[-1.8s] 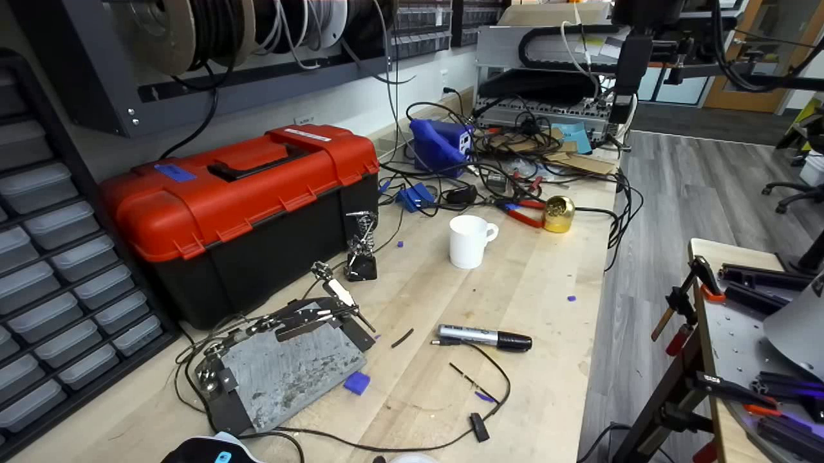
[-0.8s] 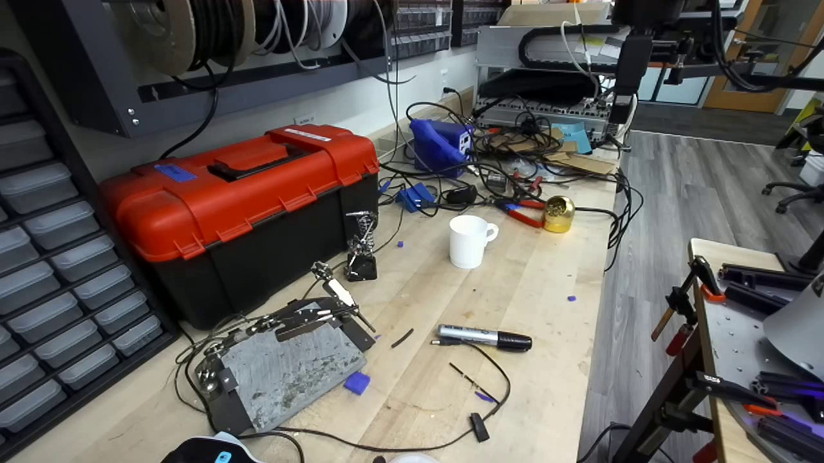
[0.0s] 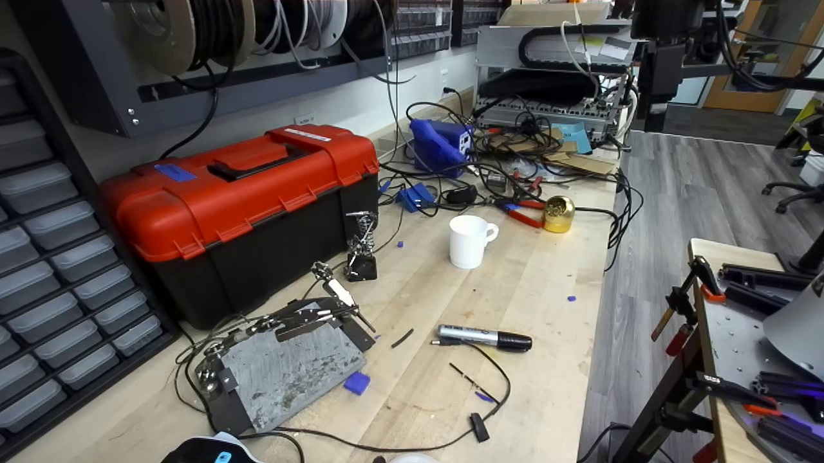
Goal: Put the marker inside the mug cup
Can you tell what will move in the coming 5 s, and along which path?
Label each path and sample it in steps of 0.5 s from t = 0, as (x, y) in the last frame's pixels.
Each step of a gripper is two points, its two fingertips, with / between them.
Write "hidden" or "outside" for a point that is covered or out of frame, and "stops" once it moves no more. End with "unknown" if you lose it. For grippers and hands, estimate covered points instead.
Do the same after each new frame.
gripper: (642, 119)/(650, 131) (654, 121)/(667, 133) (669, 120)/(687, 130) (668, 121)/(686, 131) (676, 127)/(697, 137) (716, 124)/(750, 130) (724, 124)/(760, 128) stops

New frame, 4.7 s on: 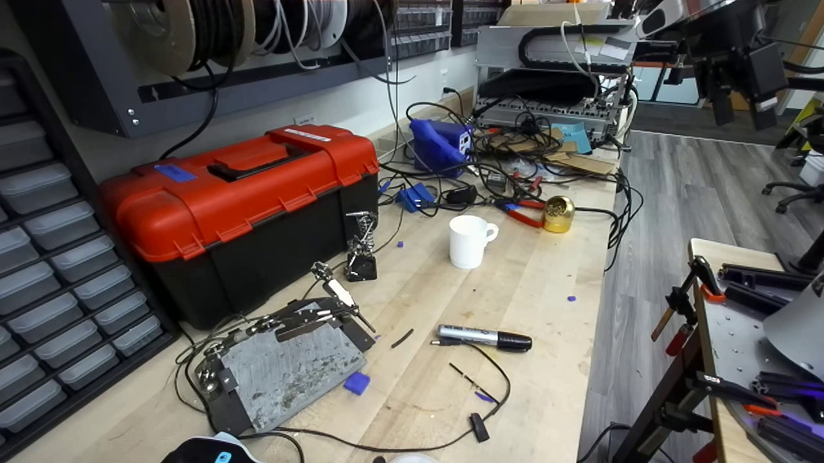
gripper: (724, 124)/(760, 128) (724, 124)/(760, 129) (709, 131)/(741, 138) (664, 148)/(689, 158) (613, 154)/(633, 167) (574, 163)/(592, 177) (553, 181)/(570, 198) (545, 205)/(564, 227) (546, 205)/(566, 228) (541, 202)/(556, 231) (537, 213)/(542, 245)

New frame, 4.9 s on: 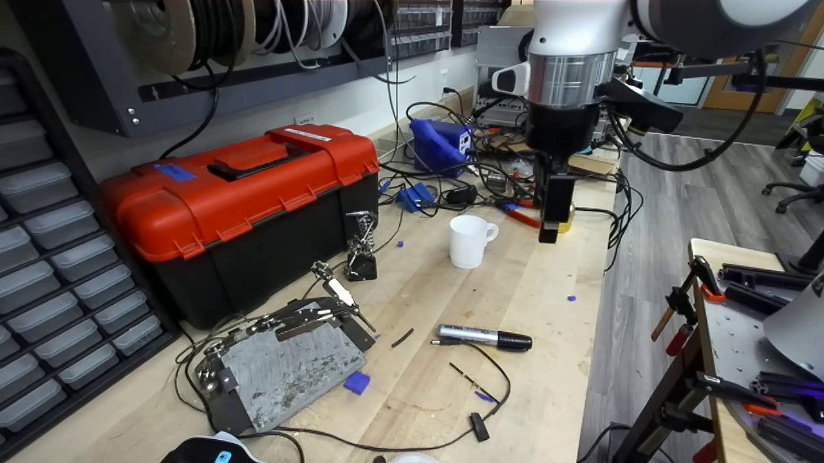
gray marker with black cap: (484, 338) (484, 338) (484, 338) (484, 338) (484, 338) (484, 338) (483, 337) (474, 330) (465, 323) (450, 277) (461, 213)
gripper: (539, 207)/(545, 239) (528, 240)/(530, 276) (515, 281)/(516, 322) (511, 311)/(515, 357) (509, 323)/(517, 371) (507, 320)/(516, 367) (507, 331)/(513, 361) (506, 337)/(509, 350) (491, 321)/(493, 333) (476, 278)/(477, 289) (486, 214)/(487, 221)

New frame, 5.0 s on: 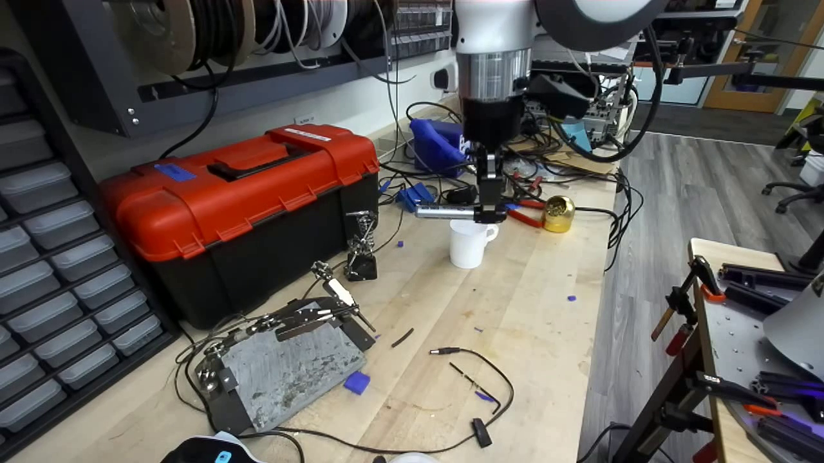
gray marker with black cap: (461, 213) (495, 191) (523, 172) (517, 180) (511, 189) (508, 194) (503, 198) (490, 209) (479, 226) stops
gripper: (486, 214)/(487, 221) (518, 178)/(519, 184) (552, 164)/(555, 169) (556, 186)/(559, 192) (539, 186)/(542, 191) (527, 182)/(531, 187) (521, 183)/(525, 189) (511, 190)/(516, 195) (506, 185)/(519, 195) (492, 174)/(514, 190) (485, 167)/(506, 183)

